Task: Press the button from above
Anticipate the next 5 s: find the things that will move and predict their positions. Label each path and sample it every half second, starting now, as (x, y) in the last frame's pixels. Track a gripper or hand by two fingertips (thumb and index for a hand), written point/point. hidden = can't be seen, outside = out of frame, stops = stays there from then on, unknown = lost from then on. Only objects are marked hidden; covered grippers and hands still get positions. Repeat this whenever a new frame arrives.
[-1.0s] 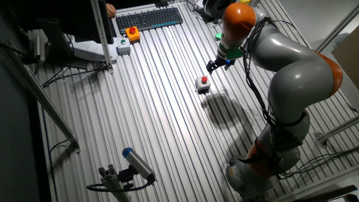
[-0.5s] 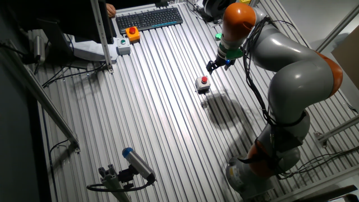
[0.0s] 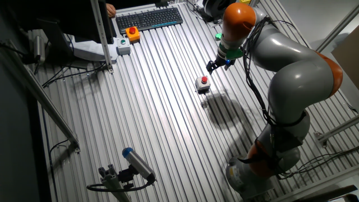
gripper: (210, 72)/(224, 68) (211, 71)/(223, 70) (213, 72)/(220, 71) (215, 71)/(215, 70) (212, 71)/(212, 71) (209, 73)/(209, 73) stops

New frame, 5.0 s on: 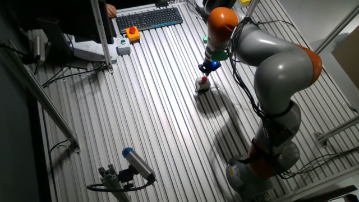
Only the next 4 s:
human hand: (115, 11)/(114, 16) (115, 11)/(114, 16) (115, 11)/(114, 16) (115, 11)/(114, 16) (115, 11)/(114, 16) (115, 11)/(114, 16) (128, 9)/(128, 14) (150, 6)/(152, 11) (163, 4)/(166, 9)

